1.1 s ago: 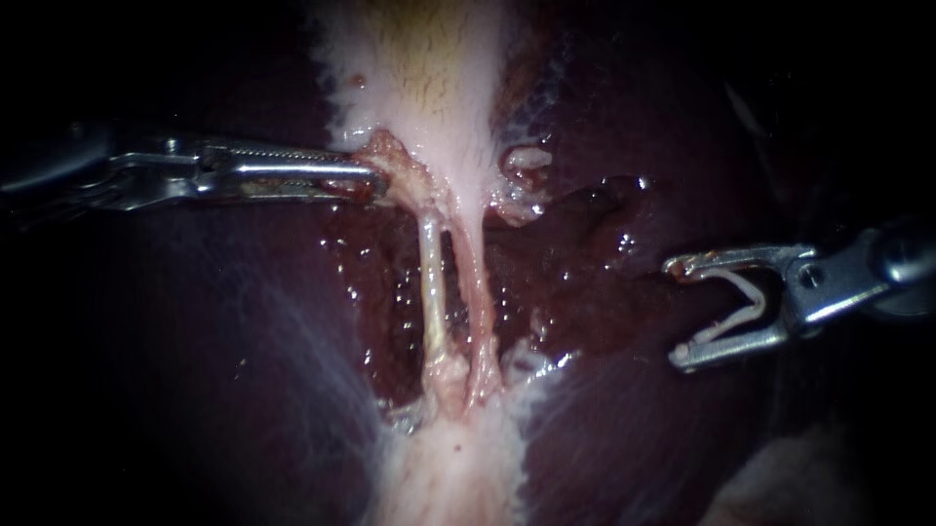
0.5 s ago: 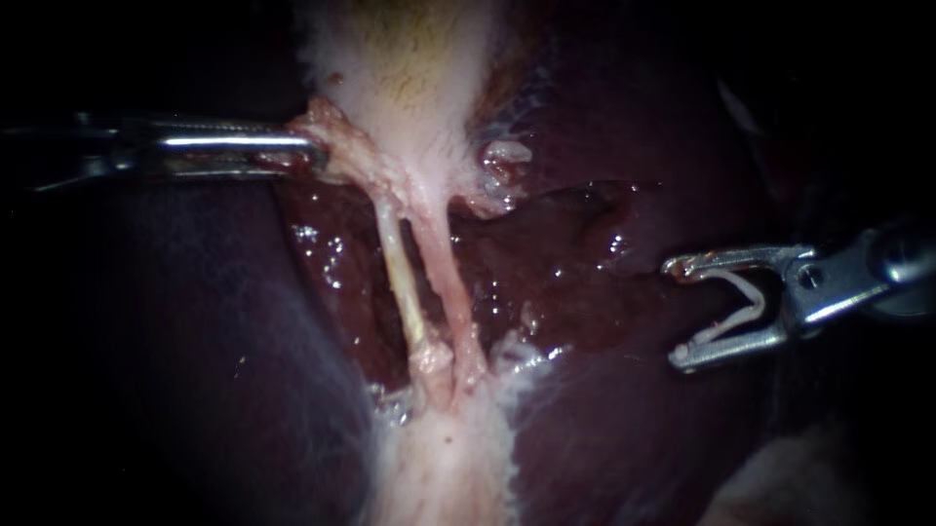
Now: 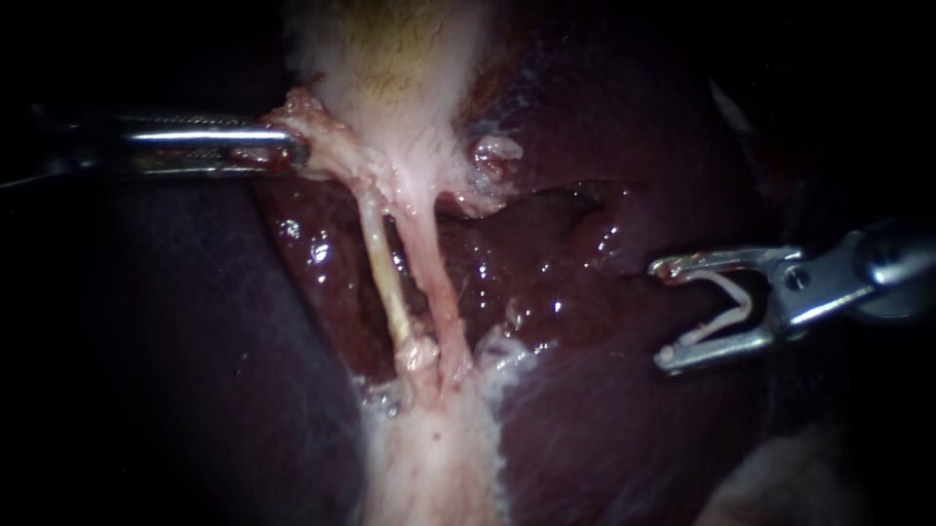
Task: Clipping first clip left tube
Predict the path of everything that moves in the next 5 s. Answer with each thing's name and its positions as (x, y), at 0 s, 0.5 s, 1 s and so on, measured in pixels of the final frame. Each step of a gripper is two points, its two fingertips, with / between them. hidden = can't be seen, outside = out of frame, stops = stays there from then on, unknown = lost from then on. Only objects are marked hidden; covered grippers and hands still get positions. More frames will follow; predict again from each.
white surgical clip: (714, 310) (592, 317) (502, 322) (472, 329) (455, 334) (436, 339) (411, 352) (407, 397) (390, 427) (387, 413) (377, 397)
gallbladder neck with tubes: (395, 222) (404, 228) (404, 228) (404, 228) (404, 228) (404, 228) (404, 228) (404, 244) (398, 259) (400, 253) (404, 247)
left gripper: (306, 143)/(301, 164) (317, 155)/(313, 175) stops
right gripper: (652, 269)/(660, 362) (534, 278)/(528, 371) (448, 286)/(437, 377) (426, 298)/(412, 380) (410, 304)/(398, 384) (392, 308)/(382, 389) (373, 324)/(360, 397) (352, 373)/(358, 453) (331, 409)/(345, 491) (330, 400)/(338, 460) (328, 394)/(329, 416)

